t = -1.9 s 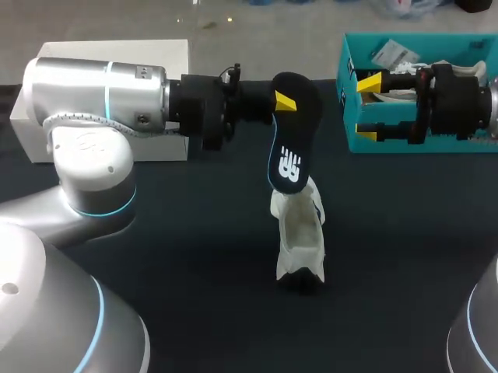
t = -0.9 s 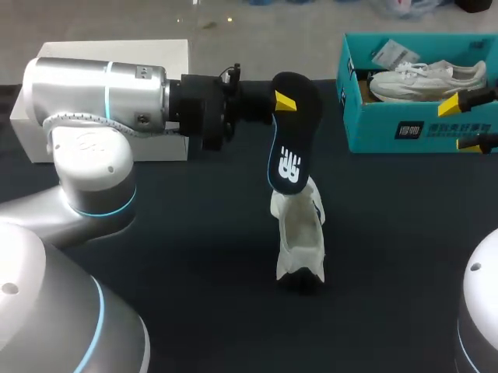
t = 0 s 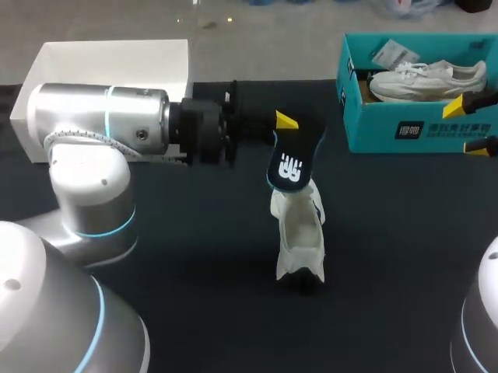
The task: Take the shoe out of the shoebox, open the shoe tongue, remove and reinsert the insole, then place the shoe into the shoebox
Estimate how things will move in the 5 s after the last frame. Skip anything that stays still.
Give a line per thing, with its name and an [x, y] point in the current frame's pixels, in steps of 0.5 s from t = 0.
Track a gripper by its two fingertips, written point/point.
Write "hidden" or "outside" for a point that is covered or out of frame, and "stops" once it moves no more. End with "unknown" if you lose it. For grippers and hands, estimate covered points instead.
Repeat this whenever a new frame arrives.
black insole with blue underside: [296, 151] [273, 181] [270, 172] [269, 183] [272, 210] [280, 222] [298, 234] [303, 235] [304, 232] [299, 230] [299, 225]
robot's left gripper: [297, 125]/[297, 129] [280, 173]/[279, 176] [274, 170]/[273, 173] [274, 170]/[273, 173] [273, 205]/[272, 209] [282, 218]/[281, 221] [296, 224]/[295, 227] [297, 228]/[296, 232] [303, 223]/[302, 226] [294, 226]/[293, 229] [300, 222]/[299, 225]

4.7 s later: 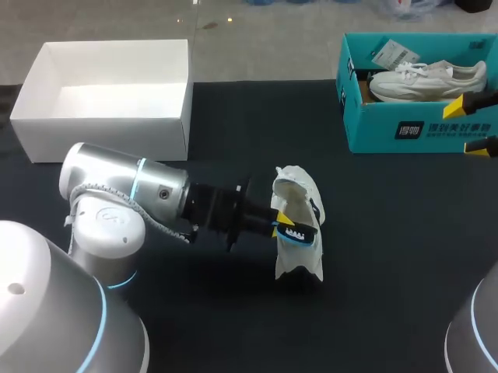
black insole with blue underside: [296, 230] [301, 221] [307, 223] [312, 224] [315, 225] [309, 228] [303, 230] [302, 227] [304, 225] [305, 227] [308, 231]
robot's left gripper: [293, 227]/[292, 230] [303, 217]/[302, 220] [321, 216]/[320, 219] [328, 219]/[327, 222] [315, 221]/[314, 225] [309, 230]/[308, 233] [299, 231]/[298, 234] [300, 227]/[299, 230] [302, 224]/[302, 227] [302, 225]/[302, 228] [306, 230]/[305, 233]

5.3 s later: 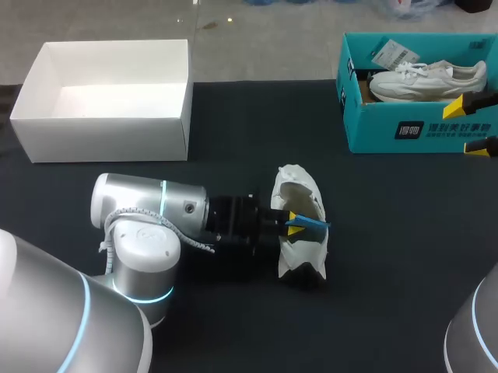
black insole with blue underside: [310, 225] [309, 228] [309, 229] [308, 222] [306, 223] [304, 220] [303, 214] [304, 219] [303, 215] stops
robot's left gripper: [304, 225]/[304, 228] [307, 219]/[306, 233] [310, 223]/[309, 232] [307, 230]/[306, 233] [310, 224]/[309, 228] [310, 228]/[309, 235] [304, 226]/[304, 229] [314, 216]/[312, 238] [305, 228]/[305, 231] [308, 219]/[307, 225] [307, 225]/[306, 228]

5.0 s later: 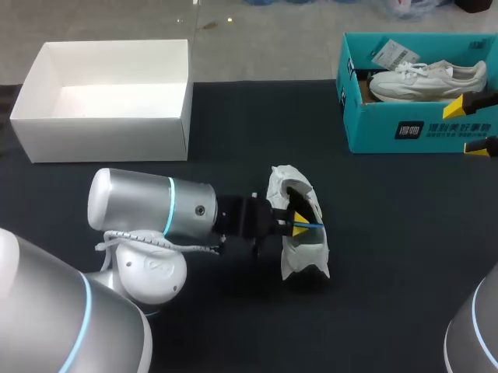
robot's left gripper: [307, 225]/[306, 228] [305, 217]/[304, 220] [305, 218]/[303, 231] [302, 228]/[302, 231] [312, 216]/[309, 233] [301, 221]/[300, 235] [296, 229]/[296, 235] [302, 235]/[301, 236] [306, 222]/[303, 240] [303, 216]/[301, 226] [294, 214]/[293, 214]

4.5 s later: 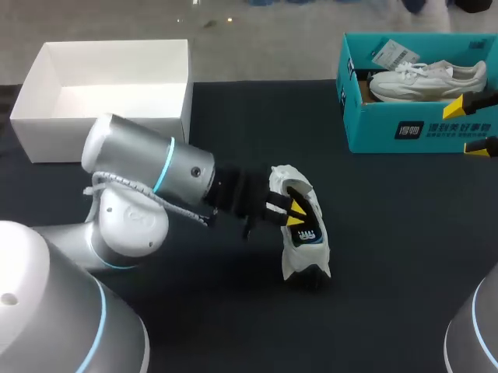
robot's left gripper: [303, 216]/[301, 223] [294, 213]/[293, 214] [294, 211]/[293, 211] [291, 211]/[290, 212] [299, 223]/[298, 223] [306, 231]/[305, 231] [307, 249]/[306, 249] [315, 234]/[314, 234] [316, 248]/[316, 248] [319, 246]/[319, 246] [313, 232]/[312, 232]

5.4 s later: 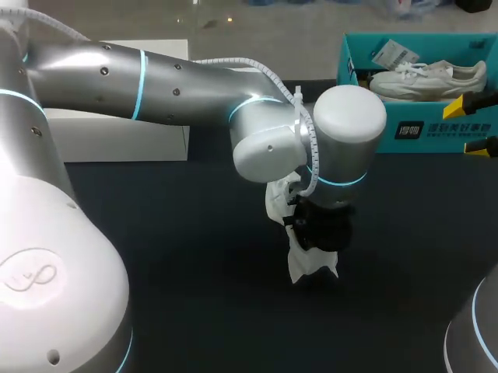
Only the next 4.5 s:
robot's left gripper: [313, 241]/[313, 241] [322, 236]/[321, 236] [320, 252]/[319, 252] [315, 230]/[314, 230] [305, 211]/[304, 211] [313, 213]/[289, 217] [317, 208]/[279, 216] [311, 195]/[273, 204] [308, 164]/[270, 175] [290, 168]/[275, 172]

